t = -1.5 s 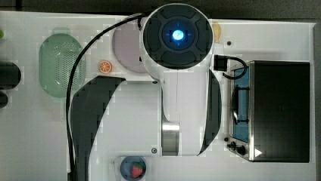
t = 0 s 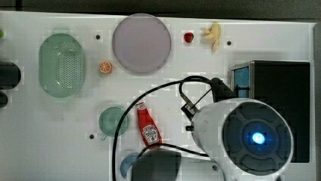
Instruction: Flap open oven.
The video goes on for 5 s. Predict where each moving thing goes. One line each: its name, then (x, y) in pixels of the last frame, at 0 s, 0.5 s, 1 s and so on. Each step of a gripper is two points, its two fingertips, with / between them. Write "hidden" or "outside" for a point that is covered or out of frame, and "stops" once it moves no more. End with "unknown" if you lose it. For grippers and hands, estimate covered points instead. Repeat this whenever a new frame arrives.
blue oven door with black handle: (240, 104) (240, 104) (240, 104) (240, 104) (240, 104) (240, 104) (235, 104) (222, 104) (213, 103) stops
gripper: (205, 130)/(197, 121) (243, 119)/(234, 114) (263, 111)/(254, 109) (249, 112)/(240, 111) (251, 110)/(242, 109) (249, 108)/(240, 108) (234, 105)/(226, 105) (213, 102)/(206, 103) (196, 107)/(190, 107) (192, 103)/(186, 103) (184, 91)/(177, 86)

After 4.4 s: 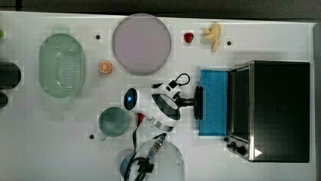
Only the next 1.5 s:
gripper: (194, 104)/(188, 104) (186, 95)/(179, 91) (179, 95)/(172, 88) (182, 111)/(176, 103)

